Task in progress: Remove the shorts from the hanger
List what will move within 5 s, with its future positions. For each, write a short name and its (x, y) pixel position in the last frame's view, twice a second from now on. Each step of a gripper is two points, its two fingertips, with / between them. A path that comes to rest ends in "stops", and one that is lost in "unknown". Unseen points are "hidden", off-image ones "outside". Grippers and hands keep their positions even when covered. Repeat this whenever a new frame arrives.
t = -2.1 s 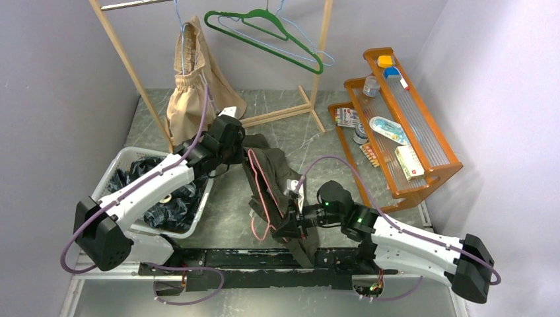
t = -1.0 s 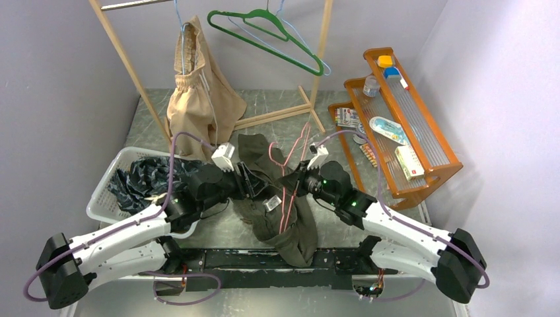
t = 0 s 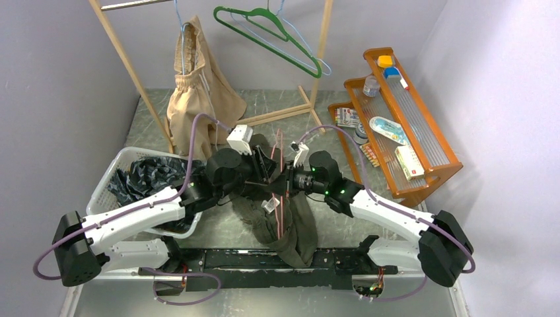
pink wire hanger: (277, 182) (276, 184) (276, 184) (276, 182) (270, 168) (272, 161) (268, 158) (266, 158) (267, 155) (266, 136) (258, 107)
robot's left gripper: (270, 162)/(278, 163) (262, 170)/(272, 170) (258, 166)/(267, 166) (265, 167)/(265, 167) (257, 146)/(258, 146) (259, 139)/(259, 138) (254, 136)/(254, 136) (255, 137)/(255, 137) (248, 146)/(269, 139) (238, 152)/(258, 148) (224, 177)/(247, 171)
robot's right gripper: (266, 188)/(266, 187) (263, 185)/(263, 185) (262, 186)/(262, 186) (261, 188)/(261, 187) (269, 185)/(281, 178) (279, 196)/(296, 186) (276, 203)/(284, 196) (285, 193)/(285, 193) (286, 193)/(286, 193) (286, 186)/(286, 186) (278, 162)/(279, 161)

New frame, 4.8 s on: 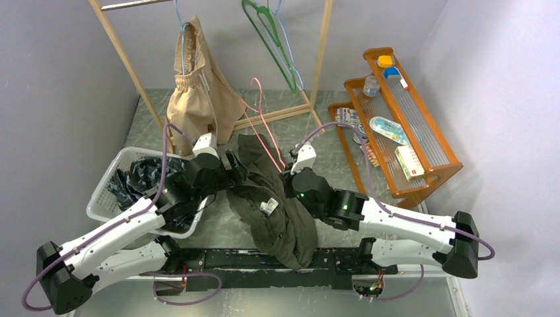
pink wire hanger: (262, 126) (253, 76) (245, 49) (243, 35) (247, 35) (251, 38) (249, 44) stops
robot's left gripper: (225, 174)/(247, 169) (225, 182)/(247, 176) (223, 183)/(245, 177) (223, 183)/(245, 177) (223, 184)/(245, 178) (223, 184)/(246, 178) (224, 185)/(246, 179) (226, 188)/(248, 180) (229, 201)/(251, 193) (230, 207)/(252, 199) (239, 215)/(260, 209)
robot's right gripper: (281, 173)/(282, 173) (269, 132)/(269, 132) (255, 101)/(256, 101) (257, 89)/(257, 89) (259, 90)/(259, 90) (262, 91)/(263, 91) (262, 97)/(272, 95) (279, 142)/(291, 140) (283, 205)/(295, 203) (278, 205)/(284, 204) (279, 207)/(280, 207)

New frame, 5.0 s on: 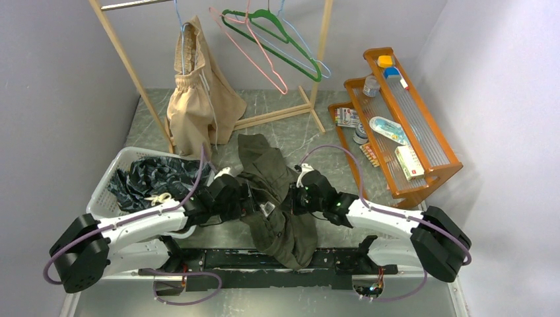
robot's left gripper: (239, 215)/(260, 209) (253, 215)/(270, 206) (260, 209)/(276, 199) (267, 206)/(270, 204) (255, 206)/(256, 206) (250, 204)/(251, 204) (253, 197)/(261, 194) (272, 194)/(287, 192) (277, 197)/(293, 196) (278, 197)/(281, 197) (260, 192)/(262, 191)
robot's right gripper: (279, 207)/(280, 207) (276, 212)/(277, 212) (274, 220)/(275, 219) (272, 223)/(273, 222) (279, 202)/(287, 198) (291, 188)/(307, 187) (282, 215)/(283, 215) (282, 217)/(284, 217) (282, 215)/(286, 215) (298, 207)/(304, 207) (306, 201)/(315, 202)

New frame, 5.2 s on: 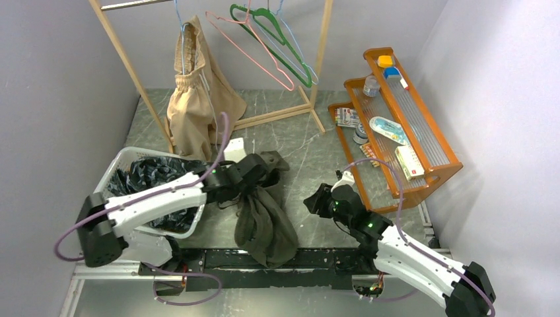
olive green shorts: (265, 213) (216, 198) (180, 171) (151, 169) (156, 180) (161, 188) (162, 192) stops
robot's left gripper: (248, 185)/(250, 184) (203, 171)/(205, 170) (141, 140)/(143, 139) (106, 142)/(108, 141) (115, 159)/(117, 158) (141, 188)/(142, 187) (127, 181)/(143, 157) (116, 158)/(138, 135) (137, 118)/(161, 108) (139, 88)/(163, 84) (166, 75)/(186, 75)
robot's right gripper: (305, 200)/(314, 202) (302, 198)/(311, 199) (302, 198)/(311, 199) (300, 199)/(309, 201) (297, 198)/(306, 200) (297, 198)/(306, 200) (298, 199)/(307, 200) (295, 200)/(304, 200) (293, 199)/(302, 199) stops

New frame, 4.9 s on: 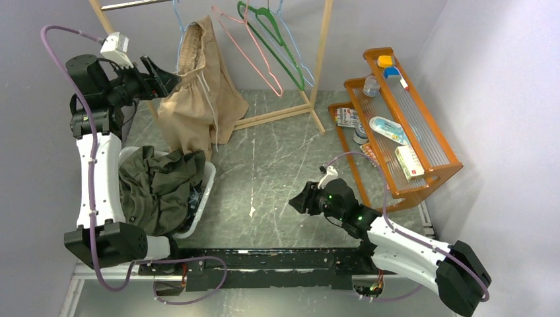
pink wire hanger: (248, 46) (251, 46) (250, 46) (254, 50) (252, 49) (249, 47) (253, 51) (257, 53) (260, 55) (253, 47) (247, 50)
tan drawstring shorts: (200, 95) (201, 95) (204, 95) (213, 92) (215, 91) (217, 89) (219, 88) (221, 86) (224, 83) (230, 83) (222, 111)
light blue wire hanger: (183, 40) (185, 40) (192, 39) (209, 39) (212, 37) (213, 36) (213, 34) (215, 32) (217, 31) (219, 33) (209, 69)
robot's left gripper: (162, 79)/(182, 79) (185, 71)/(200, 72) (199, 70)/(200, 70) (221, 72)/(222, 72) (217, 64)/(219, 64) (219, 62)/(220, 62) (216, 61)/(218, 61) (222, 58)/(223, 58) (222, 58)/(223, 58) (224, 58)/(226, 59) (213, 89)/(214, 89)
robot's right gripper: (290, 201)/(298, 201) (290, 203)/(298, 203) (290, 204)/(299, 203) (291, 204)/(299, 204) (291, 206)/(300, 206) (292, 208)/(300, 207) (292, 209)/(300, 209) stops

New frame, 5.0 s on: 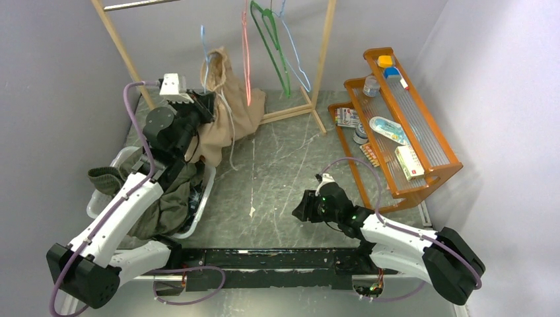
olive green shorts: (154, 192) (150, 192) (147, 190) (147, 189) (147, 188) (147, 188) (147, 188) (147, 187) stops
tan drawstring shorts: (222, 109) (227, 142) (232, 157) (246, 165) (261, 171) (263, 174) (263, 177) (262, 186) (262, 194) stops
light blue wire hanger: (208, 67) (233, 120) (260, 159) (278, 168) (295, 173) (296, 177) (295, 182) (294, 201) (302, 225) (305, 228) (305, 229)
robot's left gripper: (214, 92)/(215, 92) (233, 143)/(234, 143) (257, 184)/(257, 184) (276, 190)/(277, 191) (282, 193)/(282, 194) (285, 198)/(285, 199) (282, 199)/(282, 200) (281, 196)/(285, 200) (288, 207)/(294, 213) (299, 227)/(307, 236) (303, 231)/(309, 238)
robot's right gripper: (293, 212)/(302, 212) (293, 208)/(302, 207) (297, 202)/(306, 203) (308, 191)/(318, 193) (323, 166)/(334, 168) (313, 181)/(327, 181) (320, 175)/(324, 175) (312, 176)/(312, 176) (306, 187)/(306, 187) (311, 191)/(312, 191) (317, 195)/(318, 195)

